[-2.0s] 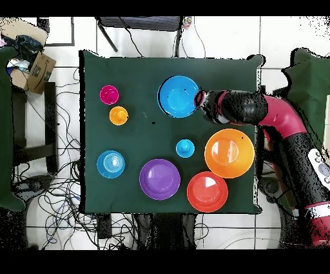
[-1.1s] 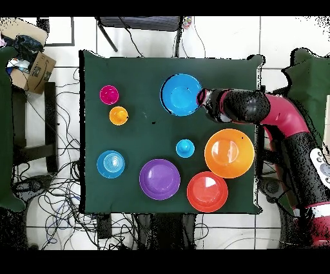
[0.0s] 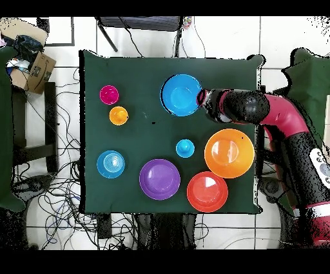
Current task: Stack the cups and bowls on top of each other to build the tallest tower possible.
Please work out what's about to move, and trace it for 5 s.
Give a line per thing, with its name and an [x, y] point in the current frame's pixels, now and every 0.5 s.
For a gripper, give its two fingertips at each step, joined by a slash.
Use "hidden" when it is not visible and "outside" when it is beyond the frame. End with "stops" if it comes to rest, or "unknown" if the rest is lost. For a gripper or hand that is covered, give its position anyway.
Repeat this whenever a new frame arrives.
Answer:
gripper: [201, 96]/[201, 96] [201, 96]/[201, 96] [201, 96]/[201, 96] [200, 97]/[200, 97] [200, 97]/[200, 97] [200, 97]/[200, 97] [199, 97]/[200, 97] [195, 96]/[204, 99] [195, 96]/[204, 99] [198, 93]/[207, 96] [200, 91]/[210, 94]

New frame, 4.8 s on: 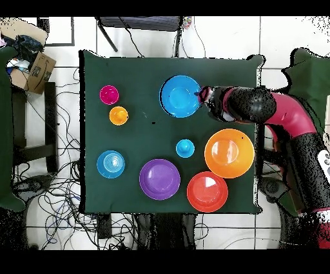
gripper: [199, 92]/[208, 95] [201, 91]/[210, 94] [204, 93]/[215, 96] [211, 91]/[222, 94] [218, 96]/[230, 99] [225, 110]/[236, 113] [237, 122]/[247, 128] [245, 129]/[254, 136] [239, 128]/[247, 135] [235, 123]/[242, 130] [234, 119]/[241, 126]

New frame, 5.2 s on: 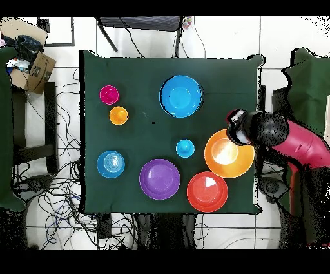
gripper: [234, 118]/[241, 125] [234, 112]/[241, 120] [231, 112]/[237, 120] [228, 113]/[233, 122] [230, 114]/[234, 123] [231, 111]/[235, 121] [231, 110]/[235, 120] [231, 110]/[234, 119] stops

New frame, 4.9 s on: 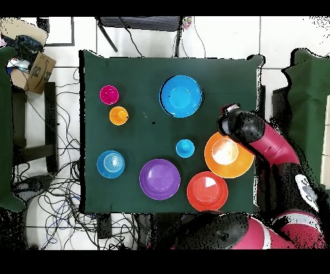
gripper: [229, 110]/[232, 118] [229, 114]/[229, 114] [229, 114]/[229, 114] [233, 111]/[233, 111] [239, 107]/[239, 107] [240, 107]/[240, 107] [237, 103]/[241, 113] [235, 110]/[239, 120] [228, 119]/[232, 129] [226, 120]/[229, 130] [219, 119]/[223, 128]

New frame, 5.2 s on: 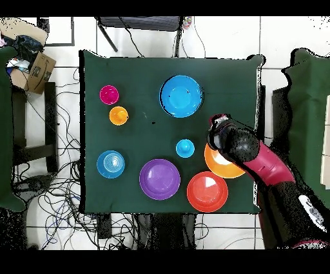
gripper: [217, 118]/[221, 127] [218, 113]/[222, 122] [217, 113]/[221, 122] [215, 115]/[219, 124] [213, 115]/[218, 123] [211, 116]/[215, 124] [208, 118]/[213, 126] [206, 117]/[211, 125] [210, 120]/[215, 128] [214, 125]/[220, 133] [218, 130]/[223, 138]

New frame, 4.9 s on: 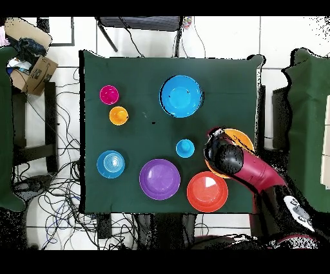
large orange bowl: [229, 154] [229, 154] [230, 155] [230, 155] [230, 156] [231, 158] [233, 160] [234, 161] [233, 162] [232, 164] [235, 166]
gripper: [218, 130]/[223, 138] [215, 132]/[221, 140] [213, 135]/[218, 143] [209, 138]/[214, 146] [208, 139]/[213, 146] [212, 140]/[215, 144] [216, 140]/[219, 143] [225, 142]/[225, 142] [225, 143]/[225, 143] [223, 144]/[223, 144] [227, 145]/[227, 145]

